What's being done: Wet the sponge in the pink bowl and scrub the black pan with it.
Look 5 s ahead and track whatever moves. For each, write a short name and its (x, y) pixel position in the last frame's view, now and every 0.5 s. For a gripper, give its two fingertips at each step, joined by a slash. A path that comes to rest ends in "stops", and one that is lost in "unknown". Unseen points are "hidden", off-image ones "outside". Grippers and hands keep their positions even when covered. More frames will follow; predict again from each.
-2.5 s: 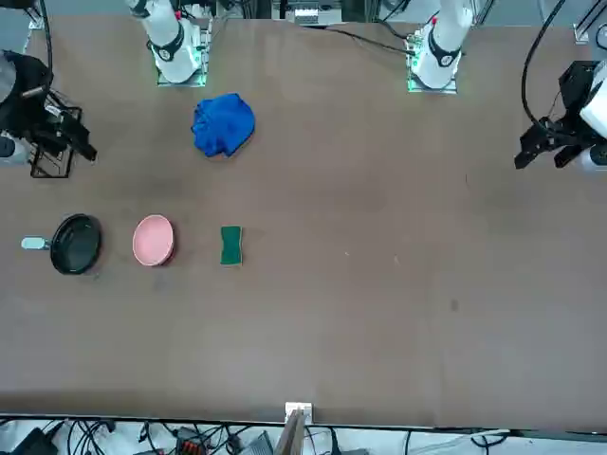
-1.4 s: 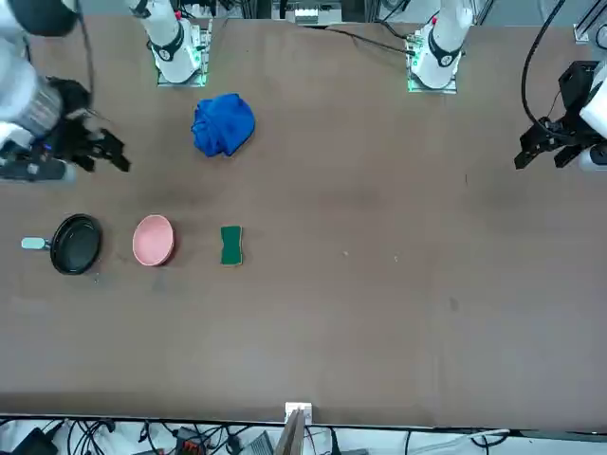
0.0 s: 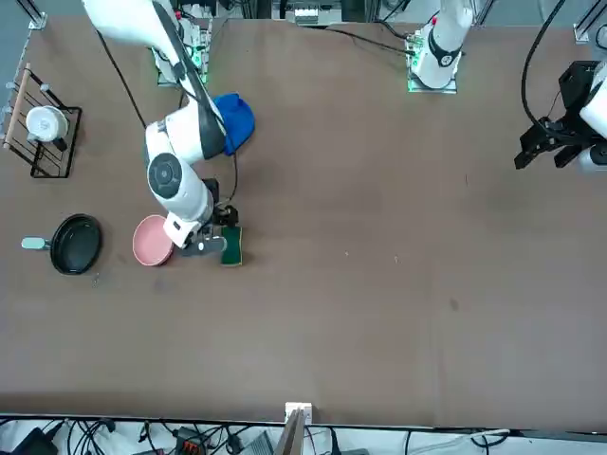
green and yellow sponge: (231, 246) (231, 246) (231, 246) (231, 246) (231, 246) (223, 249) (183, 252) (157, 247) (138, 240) (142, 237) (150, 238)
left gripper: (216, 224)/(236, 222) (219, 236)/(244, 234) (219, 243)/(246, 241) (219, 245)/(246, 243) (224, 246)/(241, 244) (218, 249)/(230, 248) (180, 253)/(191, 249) (157, 250)/(164, 244) (141, 244)/(143, 236) (146, 241)/(146, 233) (154, 243)/(154, 235)

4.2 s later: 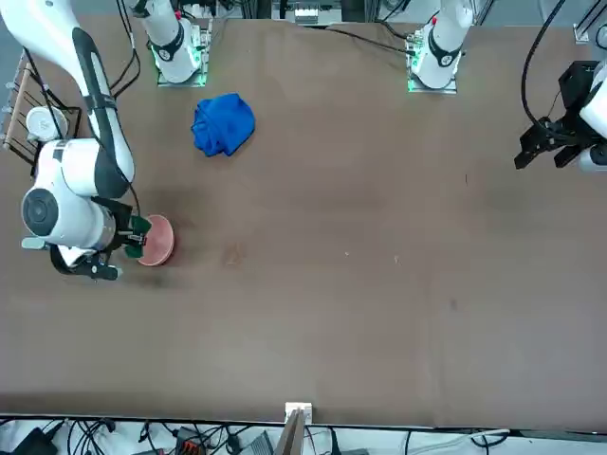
green and yellow sponge: (138, 237) (147, 236) (154, 241) (144, 239) (134, 237) (116, 235) (86, 232) (81, 233) (74, 234) (67, 242) (69, 253)
left gripper: (141, 241)/(141, 233) (151, 241)/(151, 233) (157, 245)/(157, 237) (148, 242)/(147, 235) (138, 240)/(137, 233) (121, 238)/(120, 231) (90, 234)/(88, 227) (85, 235)/(83, 228) (78, 236)/(76, 229) (71, 244)/(69, 237) (72, 255)/(71, 248)

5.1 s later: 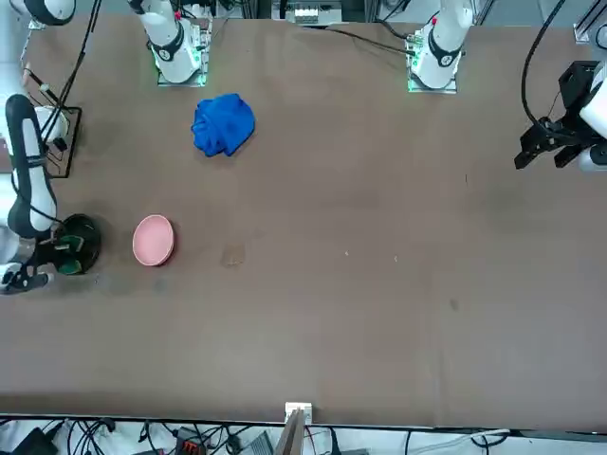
green and yellow sponge: (71, 255) (82, 249) (82, 235) (72, 238) (65, 244) (79, 253) (87, 241) (76, 239) (65, 237) (67, 245) (75, 251)
left gripper: (74, 257)/(73, 250) (86, 251)/(84, 245) (85, 237)/(82, 230) (76, 240)/(73, 233) (69, 246)/(66, 239) (82, 255)/(80, 248) (91, 243)/(87, 236) (80, 241)/(76, 234) (69, 239)/(65, 233) (71, 247)/(67, 240) (78, 251)/(75, 245)

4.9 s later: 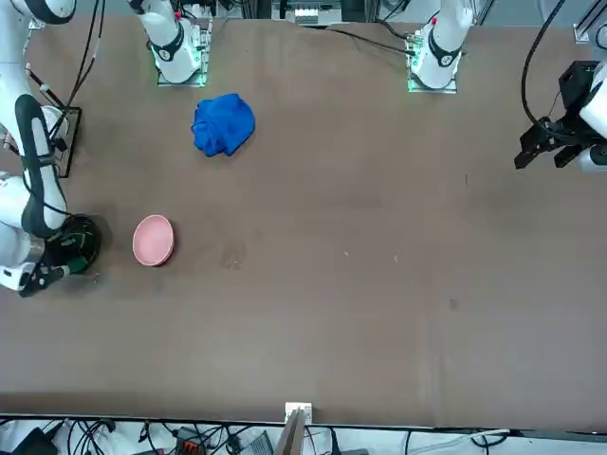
green and yellow sponge: (77, 253) (68, 243) (100, 239) (131, 236) (177, 231) (223, 228) (235, 238) (233, 252) (233, 254) (233, 256) (232, 259)
left gripper: (81, 254)/(77, 247) (72, 244)/(68, 237) (104, 241)/(101, 234) (137, 238)/(133, 230) (180, 233)/(181, 226) (221, 229)/(230, 226) (230, 237)/(242, 237) (228, 250)/(239, 252) (228, 252)/(239, 254) (225, 252)/(241, 255) (209, 252)/(229, 258)

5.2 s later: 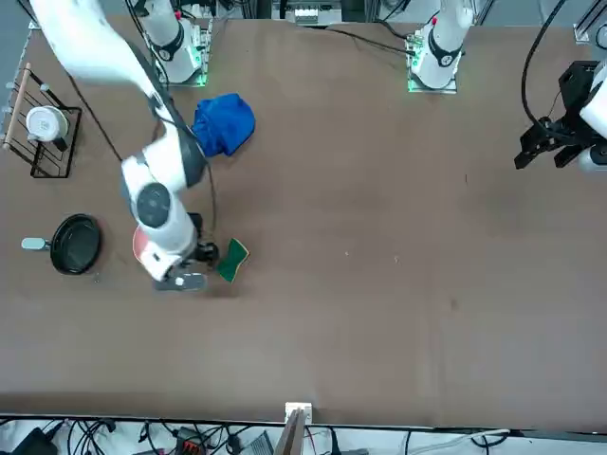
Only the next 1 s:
left gripper: (195, 253)/(215, 261) (164, 240)/(174, 236) (133, 228)/(132, 212)

